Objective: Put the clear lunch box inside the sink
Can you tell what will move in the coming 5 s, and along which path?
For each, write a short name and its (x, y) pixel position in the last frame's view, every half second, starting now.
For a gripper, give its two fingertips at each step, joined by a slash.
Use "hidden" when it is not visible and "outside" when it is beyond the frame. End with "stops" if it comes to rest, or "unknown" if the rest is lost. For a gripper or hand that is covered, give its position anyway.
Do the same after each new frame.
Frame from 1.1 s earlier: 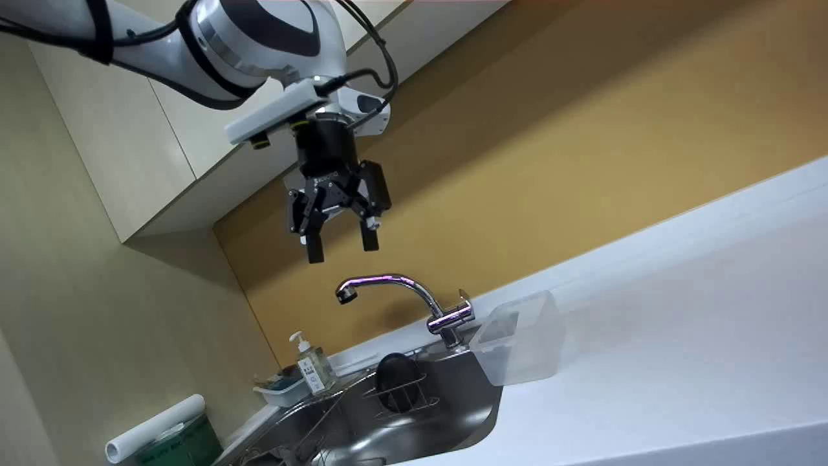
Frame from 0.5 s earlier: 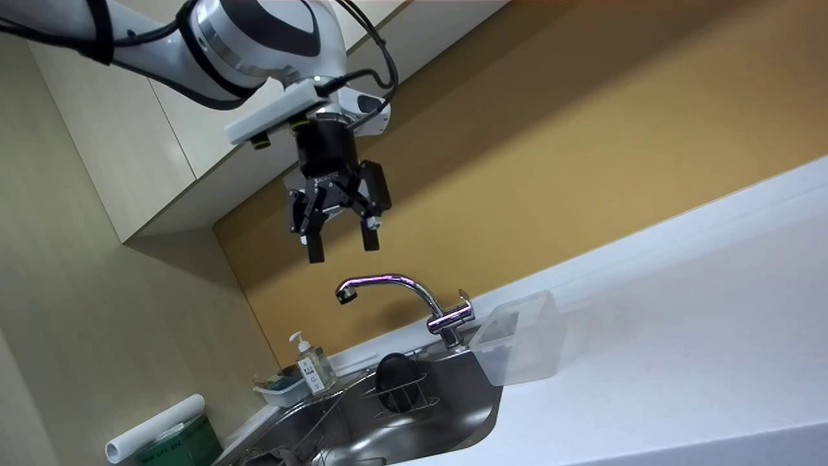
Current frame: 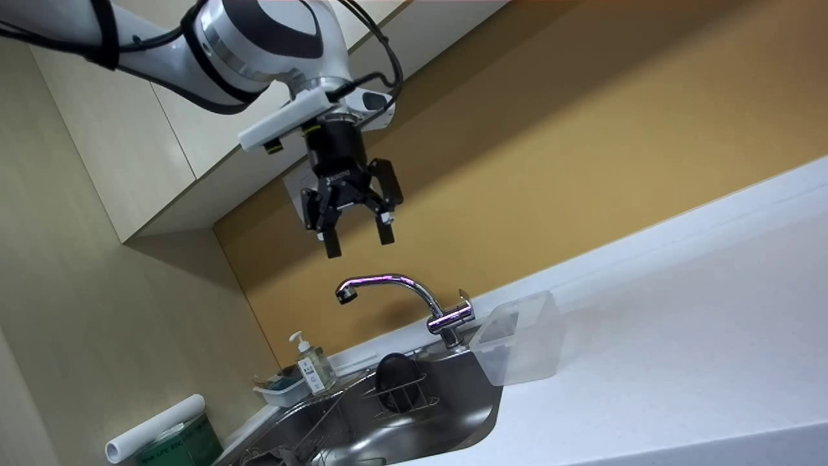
clear lunch box: (520, 339) (520, 339) (520, 339) (520, 339) (520, 339) (520, 339) (520, 339) (520, 339) (520, 339) (494, 338) (469, 336)
gripper: (389, 244)/(339, 257) (428, 241)/(384, 255) (451, 230)/(410, 243) (473, 235)/(433, 248) (511, 255)/(470, 269) (549, 267)/(505, 281) (565, 287)/(520, 300) (571, 308)/(526, 320) (569, 315)/(538, 322) (560, 317)/(552, 318) (538, 299)/(532, 301)

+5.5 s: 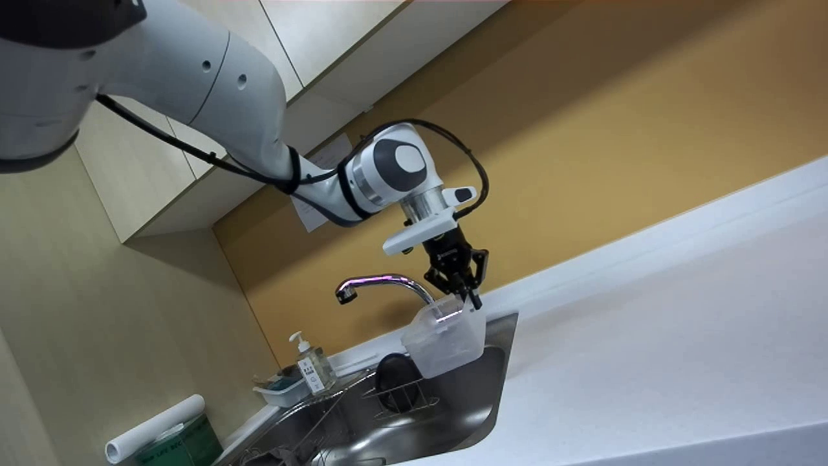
clear lunch box: (445, 335) (408, 363) (408, 366) (398, 373) (393, 390) (414, 400) (434, 410) (453, 420) (457, 428) (459, 437) (459, 435)
gripper: (480, 308)/(474, 309) (440, 334)/(434, 336) (442, 335)/(436, 337) (428, 345)/(423, 346) (421, 363)/(417, 364) (437, 372)/(432, 373) (463, 382)/(459, 383) (477, 398)/(473, 399) (483, 409)/(479, 410) (487, 419)/(482, 420) (492, 413)/(474, 418)

